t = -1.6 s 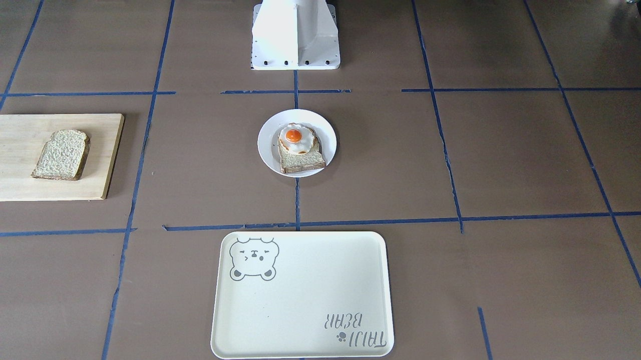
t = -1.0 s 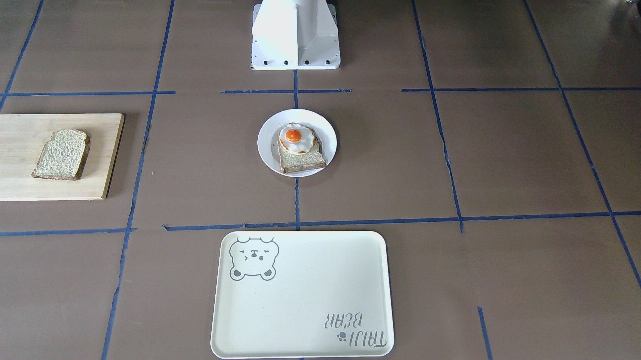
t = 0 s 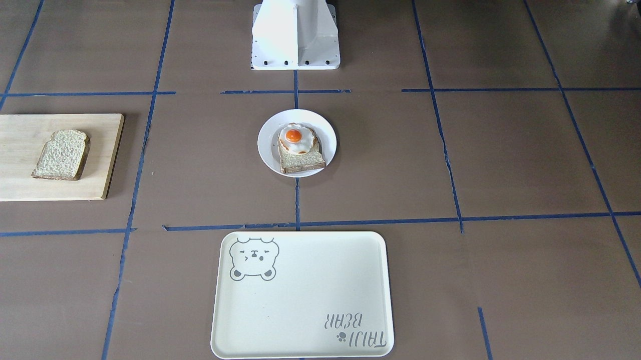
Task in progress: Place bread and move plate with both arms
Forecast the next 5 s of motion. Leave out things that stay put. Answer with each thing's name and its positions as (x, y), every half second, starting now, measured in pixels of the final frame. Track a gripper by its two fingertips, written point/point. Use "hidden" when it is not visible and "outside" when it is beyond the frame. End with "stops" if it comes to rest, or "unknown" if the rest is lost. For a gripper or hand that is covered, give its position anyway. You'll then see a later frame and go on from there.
plain bread slice: (61, 155) (61, 155) (61, 155) (61, 155) (61, 155) (64, 154) (74, 149) (84, 145) (108, 140) (172, 136) (253, 139)
robot's right gripper: outside outside (34, 141)/(8, 144) (56, 142)/(33, 144) (61, 144)/(41, 145) (61, 145)/(52, 145) (61, 144)/(60, 144) (70, 133)/(69, 133) (94, 123)/(92, 123) (190, 130)/(188, 130) (266, 134)/(265, 135)

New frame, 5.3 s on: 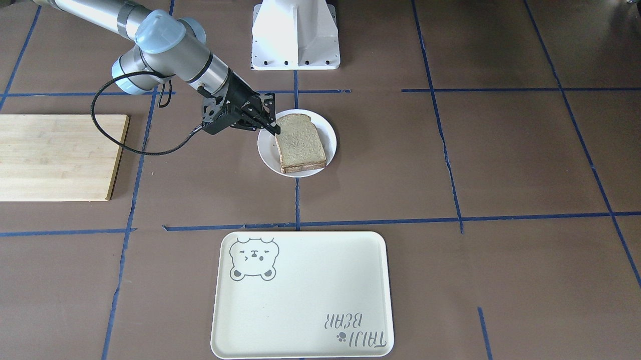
robot's left gripper: outside outside outside outside outside outside (581, 134)/(548, 123) (472, 135)/(446, 126) (375, 120)/(351, 111) (348, 120)/(330, 111) (341, 133)/(328, 126)
robot's right gripper: (279, 133)/(278, 133) (285, 131)/(284, 132) (283, 134)/(282, 135) (278, 143)/(263, 147) (233, 167)/(200, 170) (132, 187)/(91, 193) (10, 162)/outside outside outside stops

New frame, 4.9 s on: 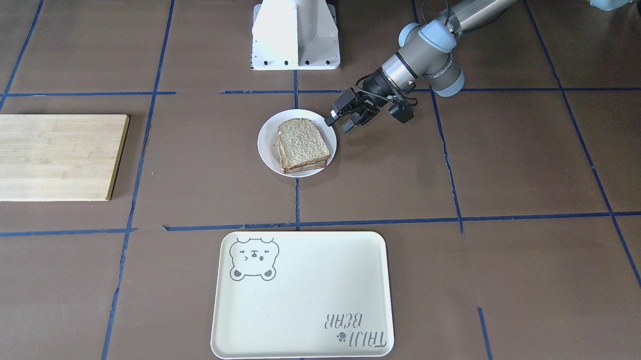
plain bread slice: (302, 143) (302, 143) (300, 144) (299, 144) (297, 144) (294, 143) (290, 143) (292, 164) (301, 219) (308, 268) (307, 281)
white round plate: (296, 143) (296, 143) (295, 144) (294, 144) (292, 144) (289, 143) (285, 143) (287, 162) (294, 217) (300, 266) (299, 280)
bread slice with fried egg: (301, 149) (301, 149) (299, 150) (298, 150) (297, 150) (294, 149) (290, 149) (292, 169) (300, 224) (307, 273) (306, 286)
robot's left gripper: (342, 130)/(327, 123) (339, 137)/(329, 132) (330, 136)/(325, 134) (328, 137)/(324, 135) (322, 134)/(318, 132) (320, 132)/(317, 131) (313, 126)/(313, 126) (316, 125)/(315, 124) (329, 176)/(329, 176) (322, 241)/(322, 242) (320, 253)/(317, 254)

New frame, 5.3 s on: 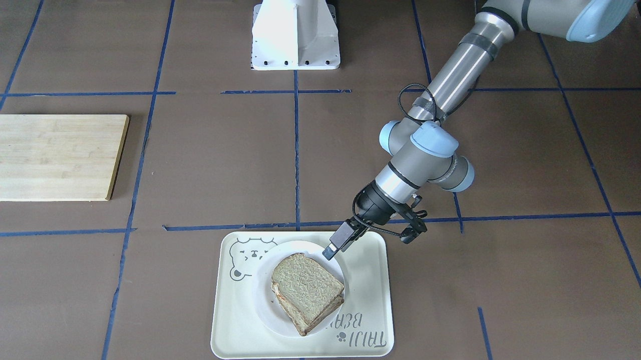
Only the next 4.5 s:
robot's left gripper: (340, 248)/(328, 254) (381, 216)/(352, 220) (446, 190)/(407, 186) (560, 176)/(516, 168) outside/(618, 139) outside/(629, 118) stops

